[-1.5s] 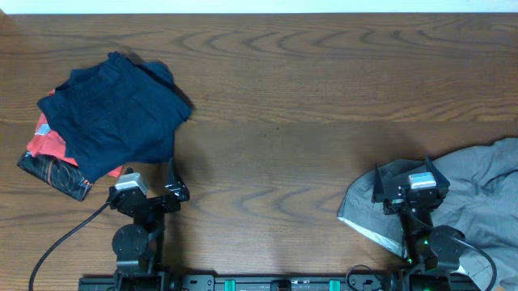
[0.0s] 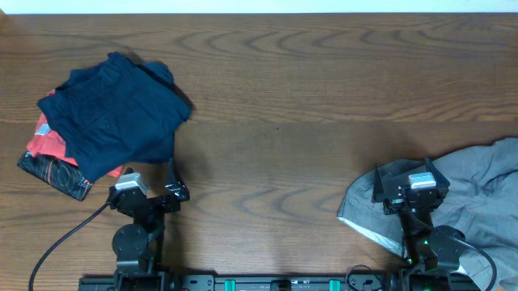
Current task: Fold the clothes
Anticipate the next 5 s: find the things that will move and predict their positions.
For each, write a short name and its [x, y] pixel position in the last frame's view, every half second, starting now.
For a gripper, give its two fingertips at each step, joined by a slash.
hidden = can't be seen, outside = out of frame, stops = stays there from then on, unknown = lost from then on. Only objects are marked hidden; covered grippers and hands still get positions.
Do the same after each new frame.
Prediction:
grey shorts: [453, 212] [453, 212] [453, 212] [453, 212] [453, 212] [453, 212] [433, 184] [407, 150] [385, 141] stops
robot's left gripper: [134, 169]/[174, 162] [134, 169]/[174, 162] [134, 169]/[174, 162] [153, 182]/[189, 175] [164, 190]/[199, 177] [171, 194]/[205, 179] [171, 192]/[205, 178] [168, 145]/[203, 135] [215, 139]/[247, 136] [249, 137]/[278, 137] [273, 136]/[277, 136]
robot's right gripper: [377, 164]/[423, 158] [376, 164]/[423, 158] [376, 164]/[423, 158] [376, 166]/[419, 163] [376, 168]/[418, 172] [371, 179]/[409, 189] [391, 183]/[392, 183] [338, 111]/[340, 111] [358, 122]/[391, 132] [395, 154]/[433, 170] [400, 159]/[437, 175]

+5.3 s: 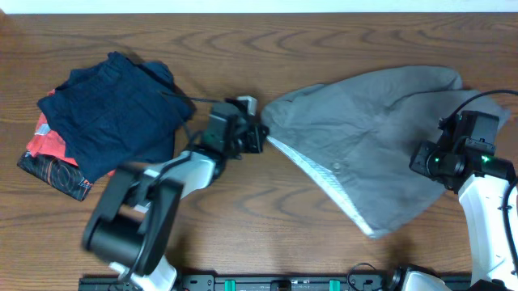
grey shorts: [382, 140] [329, 128] [311, 124] [311, 124] [311, 124] [301, 136] [293, 145] [291, 147] [295, 140] [311, 120] [321, 106]
robot's left gripper: [267, 130]/[268, 130] [207, 91]/[237, 85] [236, 188]/[267, 176] [255, 222]/[286, 200] [264, 205]/[275, 193] [242, 208]/[243, 208] [226, 208]/[227, 208] [225, 210]/[225, 210] [222, 168]/[223, 168] [197, 97]/[198, 97] [224, 54]/[225, 54]
robot's right gripper: [414, 157]/[424, 161] [407, 150]/[426, 159] [411, 152]/[439, 167] [412, 154]/[442, 170] [411, 155]/[442, 172] [412, 158]/[442, 175] [394, 191]/[420, 211] [406, 192]/[406, 192] [443, 148]/[443, 148] [494, 96]/[494, 96] [492, 69]/[492, 69]

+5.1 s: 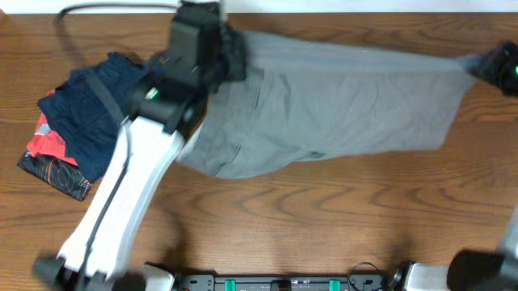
grey shorts: [322, 103] [340, 24] [360, 57] [329, 97] [299, 137] [287, 153] [287, 153] [294, 149] [296, 148] stops
robot's left gripper: [232, 41]/[233, 41] outside [214, 68]/[215, 68] [196, 156]/[197, 156] [211, 167]/[212, 167] [214, 158]/[215, 158] [215, 155]/[216, 155] [216, 155]/[217, 155] [216, 155]/[217, 155] [216, 152]/[217, 152] [217, 150]/[218, 150]
robot's right gripper: [487, 53]/[487, 53] outside [506, 51]/[506, 51] outside [444, 110]/[454, 115] [319, 65]/[350, 59] [330, 78]/[331, 77] [390, 116]/[390, 116] [406, 123]/[415, 126] [354, 80]/[361, 81] [385, 128]/[391, 130]

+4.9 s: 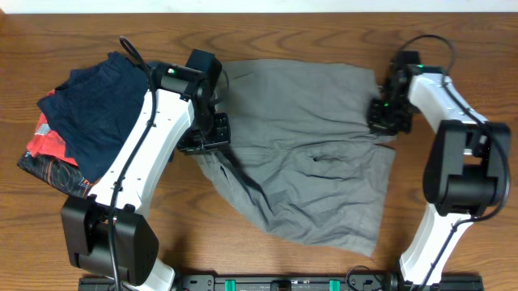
grey shorts: [296, 148] [305, 147] [309, 145] [311, 138] [313, 124] [313, 124] [313, 124] [313, 124] [312, 124] [306, 125] [305, 130]
robot's left gripper: [217, 152]/[218, 152] [219, 144]/[220, 144] [221, 140]/[222, 140] [227, 120]/[228, 120] [232, 99]/[233, 99] [227, 119]/[228, 119] [226, 123]/[227, 123] [225, 126]/[226, 126] [224, 129]/[225, 129] [212, 158]/[213, 158] [196, 163]/[197, 162]
robot's right gripper: [374, 131]/[378, 132] [385, 136]/[392, 137] [348, 168]/[353, 168] [363, 123]/[364, 123] [389, 95]/[397, 97] [379, 151]/[391, 157] [360, 220]/[371, 231] [356, 219]/[368, 236] [367, 219]/[367, 219] [401, 192]/[401, 192] [440, 133]/[440, 133]

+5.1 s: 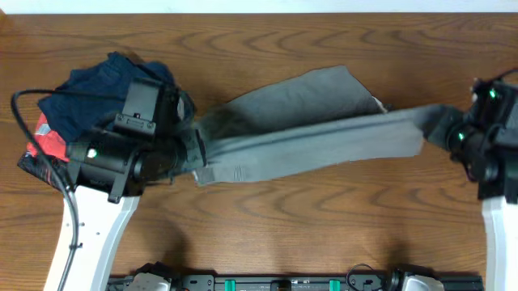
grey shorts: [306, 131] [295, 131] [286, 132] [286, 132] [286, 132] [327, 133] [338, 133] [345, 133] [333, 139] [309, 145] [295, 151]
robot's left gripper: [194, 153]/[195, 152] [181, 135]/[182, 135] [179, 141]/[180, 140] [158, 159]/[180, 140] [173, 171]/[200, 152] [191, 163]/[224, 146] [211, 147]/[244, 133] [240, 157]/[261, 148] [240, 159]/[241, 159] [230, 134]/[231, 134] [242, 119]/[242, 119]
robot's right gripper: [437, 118]/[437, 118] [387, 77]/[387, 77] [353, 81]/[357, 81] [356, 88]/[366, 89] [358, 113]/[363, 113] [414, 134]/[420, 136] [411, 102]/[428, 107] [402, 104]/[420, 108] [369, 112]/[374, 112] [293, 149]/[296, 148] [246, 165]/[253, 161]

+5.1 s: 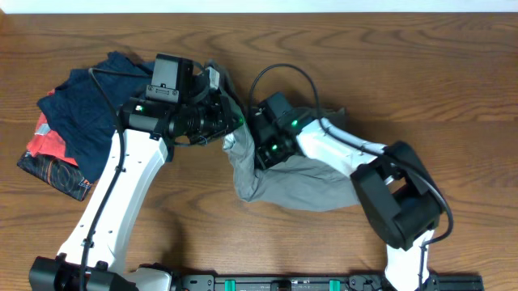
grey shorts: [294, 152] [295, 152] [310, 157] [312, 159] [312, 160] [313, 160] [317, 154] [319, 152] [317, 151] [304, 146] [148, 70]
robot's left gripper: [242, 124]/[242, 123] [246, 139]/[246, 139] [298, 154]/[299, 155] [313, 153]/[326, 154] [261, 88]/[275, 87] [253, 138]/[262, 138] [253, 178]/[254, 178] [259, 111]/[291, 115] [283, 132]/[303, 136] [286, 137]/[287, 137] [127, 75]/[128, 74]
robot's right gripper: [254, 160]/[263, 156] [343, 144]/[355, 144] [342, 167]/[353, 167] [350, 163]/[363, 164] [347, 133]/[360, 133] [319, 193]/[333, 192] [347, 146]/[365, 147] [347, 146]/[372, 144] [347, 147]/[372, 145] [351, 145]/[379, 144] [362, 131]/[395, 130]

